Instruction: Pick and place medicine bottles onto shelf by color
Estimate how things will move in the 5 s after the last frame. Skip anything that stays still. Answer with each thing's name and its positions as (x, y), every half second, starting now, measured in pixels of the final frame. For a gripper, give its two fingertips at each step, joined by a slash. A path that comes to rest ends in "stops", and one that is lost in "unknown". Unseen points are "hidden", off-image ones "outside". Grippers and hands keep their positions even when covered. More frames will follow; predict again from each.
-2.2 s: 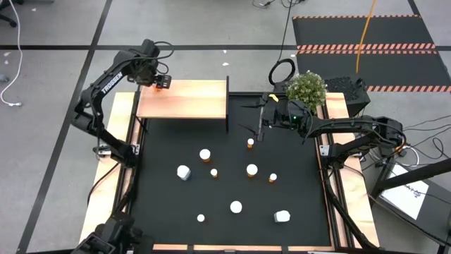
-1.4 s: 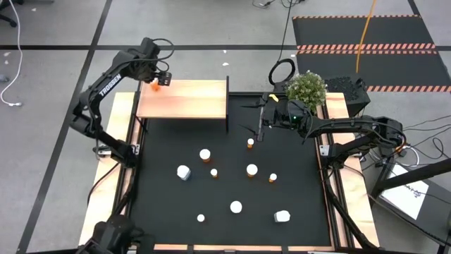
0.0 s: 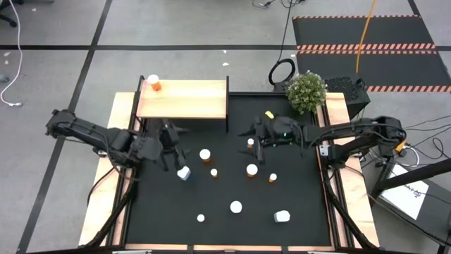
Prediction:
large orange pill bottle with white cap: (205, 156) (205, 156) (205, 156) (205, 156) hidden hidden hidden hidden (202, 156) (194, 147) (187, 135)
left gripper: (190, 131)/(190, 150) (200, 143)/(204, 163) (200, 148)/(208, 167) (200, 148)/(205, 165) (203, 149)/(205, 166) (204, 150)/(205, 167) (204, 153)/(205, 164) (204, 153)/(205, 164) (200, 152)/(202, 164) (193, 143)/(195, 154) (182, 130)/(186, 140)
right gripper: (237, 135)/(237, 151) (242, 147)/(243, 163) (245, 147)/(246, 165) (247, 145)/(248, 164) stops

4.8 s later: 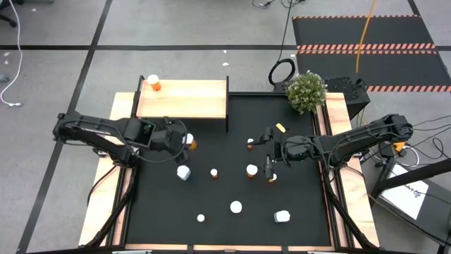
large orange pill bottle with white cap: (190, 141) hidden hidden hidden hidden hidden hidden hidden hidden hidden (150, 101)
left gripper: (188, 138)/(190, 149) (173, 119)/(178, 128) (156, 101)/(164, 108) (147, 95)/(156, 102) (144, 93)/(154, 99) (146, 96)/(156, 101) (147, 98)/(156, 103) (146, 98)/(157, 103) (145, 99)/(160, 106) (155, 108)/(169, 116) (165, 118)/(177, 126)

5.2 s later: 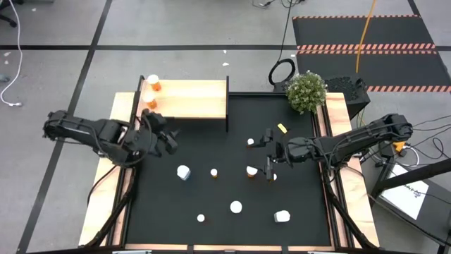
small amber pill bottle with white cap: (214, 174) (214, 174) (214, 174) (214, 174) (214, 174) (214, 174) (214, 173) (212, 157) (209, 130) (208, 125) (209, 123)
left gripper: (169, 121)/(180, 131) (185, 134)/(190, 149) (188, 145)/(191, 159) (189, 146)/(192, 159) (189, 146)/(192, 159) (189, 146)/(192, 159) (189, 146)/(192, 159) (188, 146)/(192, 160) (187, 137)/(190, 153) (198, 125)/(198, 144) (203, 121)/(209, 136)
right gripper: (247, 146)/(248, 167) (225, 160)/(229, 178) (213, 167)/(215, 183) (211, 170)/(212, 182) (211, 170)/(212, 181) (211, 170)/(212, 179) (211, 170)/(212, 177) (211, 153)/(212, 160) (210, 124)/(210, 131) (208, 119)/(209, 126) (209, 117)/(209, 125)

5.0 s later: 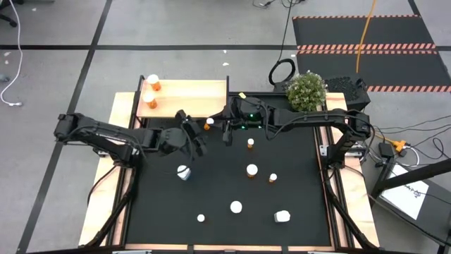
left gripper: (203, 121)/(209, 136) (207, 116)/(213, 131) (205, 119)/(211, 128) (205, 121)/(210, 128) (205, 121)/(209, 128) (205, 121)/(209, 128) (203, 117)/(208, 125) (207, 116)/(212, 124) (210, 117)/(215, 124) (203, 114)/(209, 124) (202, 112)/(209, 126)
right gripper: (209, 117)/(209, 125) (209, 115)/(210, 123) (209, 115)/(210, 123) (209, 115)/(210, 123) (209, 115)/(210, 123) (211, 112)/(212, 124) (214, 113)/(216, 128) (215, 115)/(217, 130) (214, 118)/(215, 128) stops

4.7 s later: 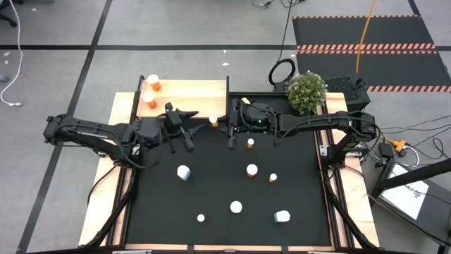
small amber pill bottle with white cap: (214, 121) (214, 121) (214, 121) (214, 121) (214, 121) (214, 121) (214, 121) (214, 121) (214, 121) (202, 111) (187, 97)
left gripper: (199, 112)/(206, 124) (206, 111)/(211, 127) (213, 110)/(217, 127) (213, 113)/(216, 126) (213, 114)/(215, 125) (213, 115)/(214, 124) (213, 115)/(214, 124) (213, 115)/(214, 124) (213, 116)/(214, 125) (200, 106)/(203, 114) (185, 93)/(190, 99)
right gripper: (214, 120)/(214, 127) (214, 120)/(214, 127) (214, 120)/(214, 127) (214, 120)/(214, 127) (214, 120)/(214, 127) (214, 120)/(214, 127) (214, 120)/(214, 127) (214, 119)/(215, 129) (215, 117)/(217, 131) (217, 116)/(220, 132) (220, 114)/(224, 131)

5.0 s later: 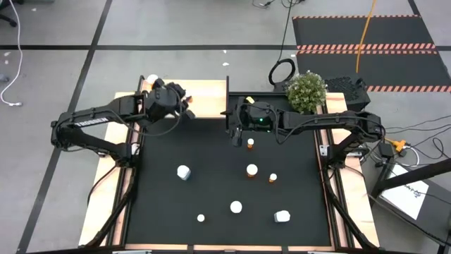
small amber pill bottle with white cap: (187, 97) (174, 82) hidden hidden hidden hidden hidden hidden (170, 82) stops
left gripper: (185, 93)/(190, 99) (171, 80)/(177, 85) (166, 76)/(173, 80) (166, 77)/(173, 82) (166, 79)/(174, 83) (166, 79)/(174, 83) (166, 80)/(175, 84) (166, 82)/(177, 86) (167, 87)/(178, 91) (180, 110)/(185, 120) (190, 130)/(191, 144)
right gripper: (220, 114)/(224, 131) (221, 112)/(225, 130) (221, 112)/(225, 129) (221, 111)/(225, 129) (221, 111)/(225, 128) (221, 111)/(225, 128) (221, 111)/(225, 129) (221, 111)/(225, 129) (222, 115)/(226, 132) (227, 138)/(227, 154) (241, 151)/(241, 167)

